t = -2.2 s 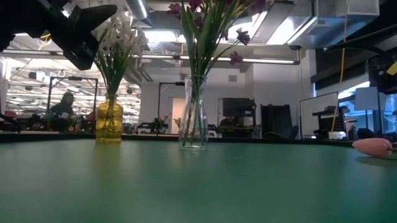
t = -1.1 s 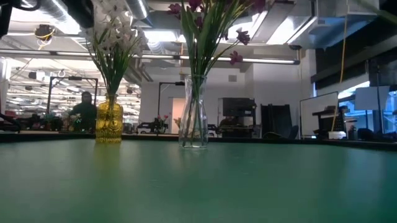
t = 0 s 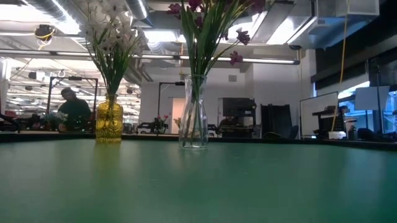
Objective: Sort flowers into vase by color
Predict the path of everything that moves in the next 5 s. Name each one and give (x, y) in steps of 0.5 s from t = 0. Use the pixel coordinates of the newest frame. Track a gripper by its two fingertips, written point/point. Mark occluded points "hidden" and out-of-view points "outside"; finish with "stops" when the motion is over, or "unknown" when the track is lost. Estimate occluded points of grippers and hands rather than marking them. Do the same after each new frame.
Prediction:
pink tulip: hidden (211, 15) (203, 40) (201, 55) stops

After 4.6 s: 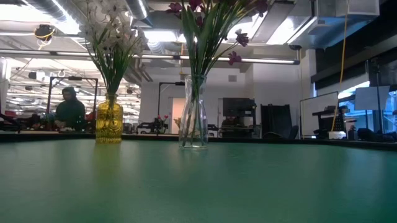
pink tulip: hidden hidden hidden hidden (97, 22) (97, 22) (98, 22) (100, 25) (104, 26) (107, 26) (110, 26)
robot's left gripper: outside outside outside outside outside outside outside (100, 8)/(100, 8) (103, 9)/(103, 9) (104, 2)/(104, 2) outside

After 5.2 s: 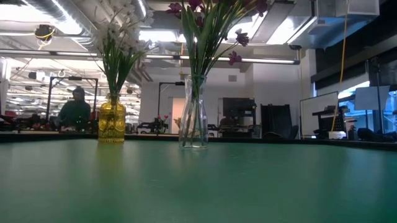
pink tulip: (110, 26) (105, 25) (102, 25) (108, 25) (111, 26) (113, 29) (114, 31) (115, 32) (116, 32) (118, 34) (119, 36)
yellow glass vase: (112, 120) (112, 120) (112, 120) (112, 120) (112, 120) (116, 121) (119, 121) stops
bunch of white flowers: (120, 53) (120, 53) (120, 53) (120, 53) (120, 53) (121, 54) (122, 56) (123, 57) (123, 58) (124, 60) (125, 62)
robot's left gripper: outside outside outside outside outside (117, 31)/(117, 31) (111, 22)/(111, 22) (111, 21)/(111, 21) (116, 30)/(116, 30) (116, 29)/(116, 29) (123, 40)/(123, 40)

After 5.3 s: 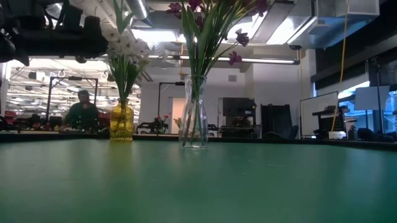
pink tulip: (120, 37) (116, 41) (115, 39) (117, 37) (120, 32) (114, 21) (110, 19) (112, 23) (113, 28) (107, 36) (102, 45)
robot's left gripper: (121, 44)/(121, 44) (116, 49)/(116, 49) (115, 50)/(117, 49) (113, 46)/(118, 42) (119, 31)/(124, 26) (119, 12)/(125, 6) (117, 7)/(120, 4) (119, 17)/(119, 16) (125, 29)/(125, 29) (126, 24)/(129, 23) (121, 1)/outside

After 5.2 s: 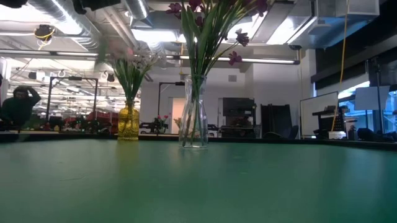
pink tulip: (99, 48) (78, 142) stops
robot's left gripper: outside outside (104, 32)/(106, 24) (97, 88)/(107, 84) (113, 99)/(124, 94) (116, 107)/(127, 105) (115, 103)/(127, 100) (118, 106)/(134, 103) (121, 107)/(137, 106) (124, 106)/(141, 104) (126, 105)/(138, 104)

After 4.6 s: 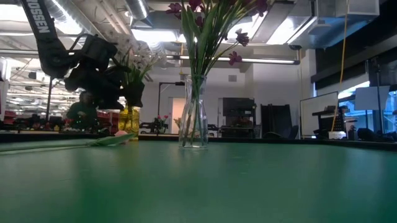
pink tulip: (78, 142) (78, 142) (78, 142) (75, 143) (61, 143) (51, 144) (48, 144) (47, 144) stops
yellow glass vase: (128, 123) (130, 122) (132, 122) (129, 121) (114, 120) (106, 117) (101, 118) (97, 118) (92, 118) (86, 118) (100, 119)
bunch of white flowers: (131, 69) (132, 68) (134, 66) (131, 58) (117, 46) (110, 38) (106, 38) (104, 38) (102, 38) (100, 38) (109, 44)
robot's left gripper: (124, 105)/(141, 103) (127, 105)/(137, 104) (131, 109)/(137, 109) (127, 108)/(133, 108) (112, 103)/(118, 101) (104, 100)/(109, 98) (98, 100)/(101, 99) (96, 101)/(101, 99) (87, 98)/(90, 97) (86, 97)/(92, 95) (102, 99)/(111, 96)

